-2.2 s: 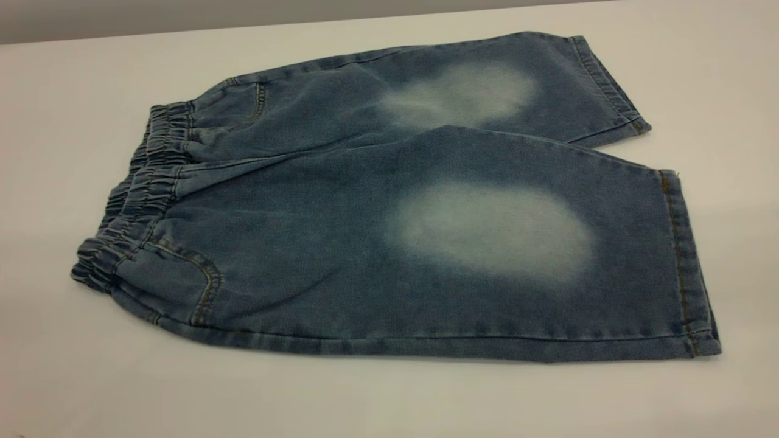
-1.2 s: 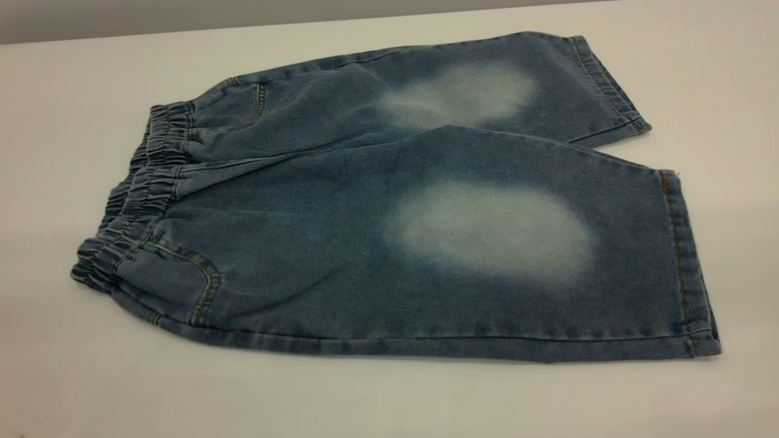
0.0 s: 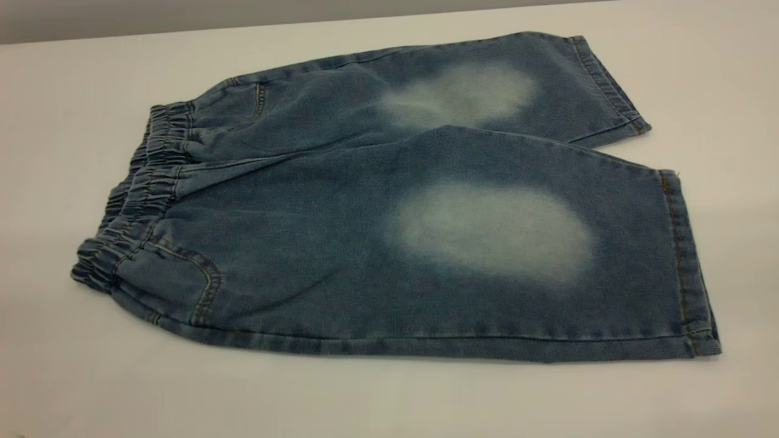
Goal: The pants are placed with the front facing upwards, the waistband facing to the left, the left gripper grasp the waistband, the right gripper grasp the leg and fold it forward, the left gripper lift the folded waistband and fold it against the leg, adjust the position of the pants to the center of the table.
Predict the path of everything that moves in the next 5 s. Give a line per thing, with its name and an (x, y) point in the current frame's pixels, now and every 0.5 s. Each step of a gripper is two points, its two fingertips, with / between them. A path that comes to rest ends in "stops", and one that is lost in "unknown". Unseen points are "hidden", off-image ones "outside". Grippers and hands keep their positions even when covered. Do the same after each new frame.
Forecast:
left gripper: outside outside outside (26, 175)/(3, 204) (89, 250)/(24, 271) (65, 237)/(9, 272) (103, 238)/(55, 278) (129, 246)/(87, 289) (127, 259)/(90, 294) (120, 263)/(100, 283) (123, 251)/(114, 264)
right gripper: outside outside outside outside (741, 90)/(778, 121) (730, 83)/(778, 116) (728, 83)/(778, 116) (727, 84)/(778, 117) (727, 84)/(778, 117) (723, 116)/(778, 151) (707, 200)/(772, 236)

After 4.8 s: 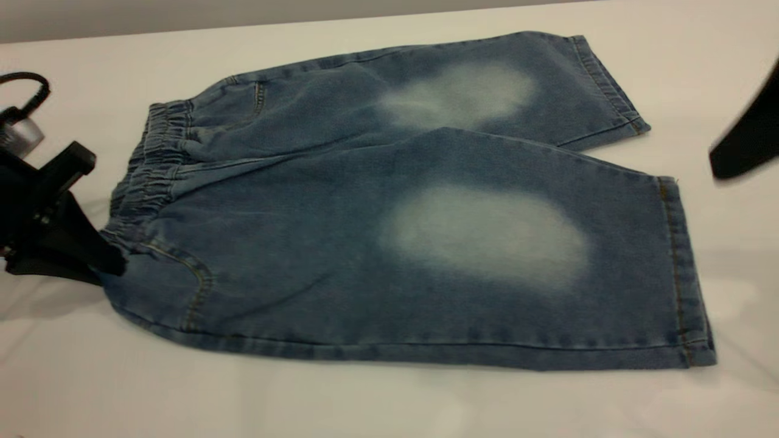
blue denim pants: (411, 213) (415, 209) (419, 206) (420, 204) (420, 204) (420, 204) (417, 202) (409, 197) (402, 206) (392, 216) (374, 161)
left gripper: (122, 266)/(112, 279) (126, 229)/(116, 242) (130, 191)/(120, 205) (131, 176)/(122, 190) (131, 176)/(122, 190) (131, 176)/(122, 190) (126, 169)/(116, 183) (109, 149)/(99, 165) (88, 159)/(78, 176) (69, 181)/(60, 198) (83, 113)/(76, 131)
right gripper: (716, 170)/(778, 207) (694, 243)/(762, 280) (673, 316)/(746, 353) (664, 341)/(731, 374) (663, 333)/(718, 360) (662, 325)/(705, 347) (671, 317)/(690, 330) (671, 282)/(691, 295) (699, 249)/(720, 264) (717, 184)/(736, 199) (671, 39)/(690, 53)

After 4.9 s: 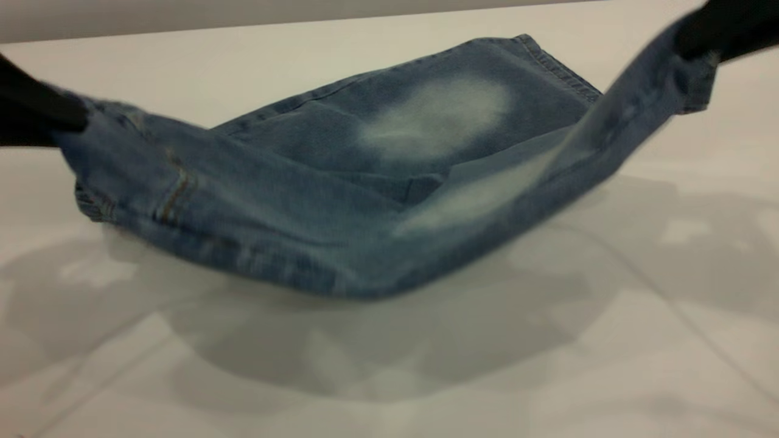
blue denim pants: (377, 167) (357, 130) (314, 92) (295, 88) (308, 101) (294, 93) (299, 97) (325, 104) (328, 110) (330, 116) (331, 118)
left gripper: (85, 119)/(78, 137) (71, 79)/(64, 98) (38, 35)/(30, 56) (4, 41)/(1, 62) (22, 89)/(15, 108) (9, 76)/(3, 97) (14, 37)/(0, 86) (37, 18)/(5, 77) (23, 37)/(3, 95) (7, 58)/(1, 114) (35, 92)/(19, 146)
right gripper: (680, 46)/(700, 62) (623, 0)/(640, 7) outside (562, 0)/(577, 5) (553, 16)/(568, 27) outside (532, 4)/(547, 15) (537, 0)/(551, 9) outside outside outside

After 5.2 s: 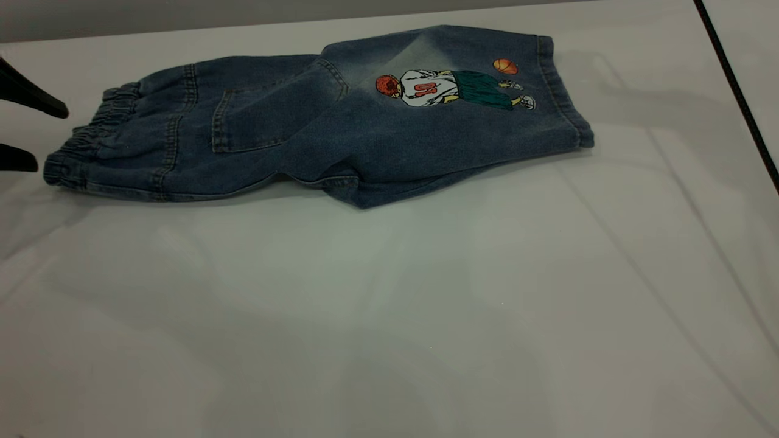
blue denim pants: (331, 118) (331, 118) (331, 118) (331, 118) (331, 118) (331, 118) (335, 117) (358, 115) (363, 113) (347, 122) (328, 132)
left gripper: (66, 114)/(35, 165) (37, 155)/(0, 203) (53, 150)/(19, 197) (71, 161)/(42, 208) (82, 154)/(56, 199) (88, 150)/(65, 192) (87, 153)/(72, 182) (103, 131)/(95, 148) (95, 72)/(87, 89) outside outside
right gripper: outside outside outside outside outside outside outside (319, 30)/(378, 57) (301, 92)/(359, 118) (305, 109)/(361, 131) (311, 117)/(367, 138)

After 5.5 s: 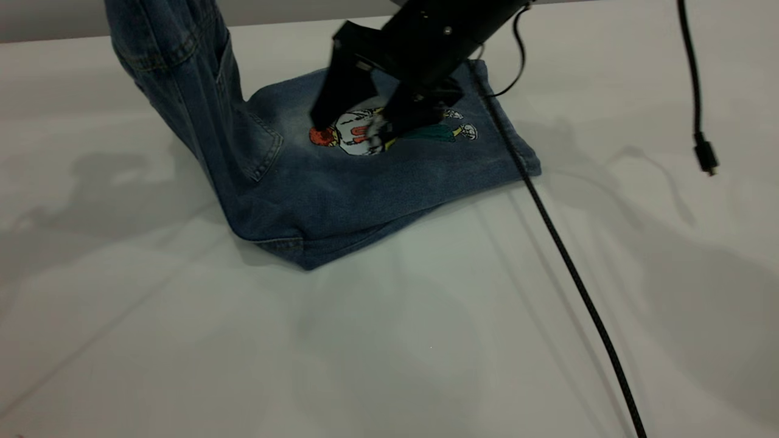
blue denim pants: (310, 141) (325, 140) (338, 143) (350, 147) (364, 149) (370, 150) (372, 155) (372, 157) (372, 157) (385, 163) (404, 171)
right gripper: (318, 125)/(372, 145) (334, 148)/(393, 155) outside outside outside outside outside outside (341, 111)/(397, 80) (357, 129)/(417, 100) (382, 155)/(446, 129)

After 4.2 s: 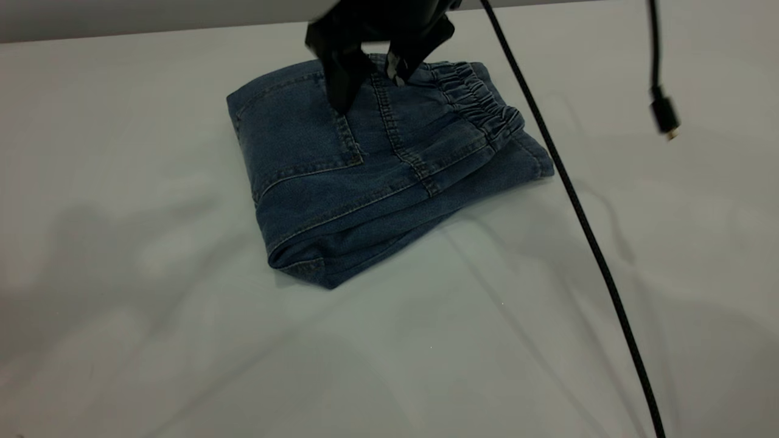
blue denim pants: (372, 157) (391, 165) (410, 174) (425, 180) (435, 183) stops
right gripper: (341, 111)/(397, 80) (365, 137)/(426, 109) (389, 164)/(456, 138) (403, 179)/(472, 155) outside outside outside outside outside outside outside

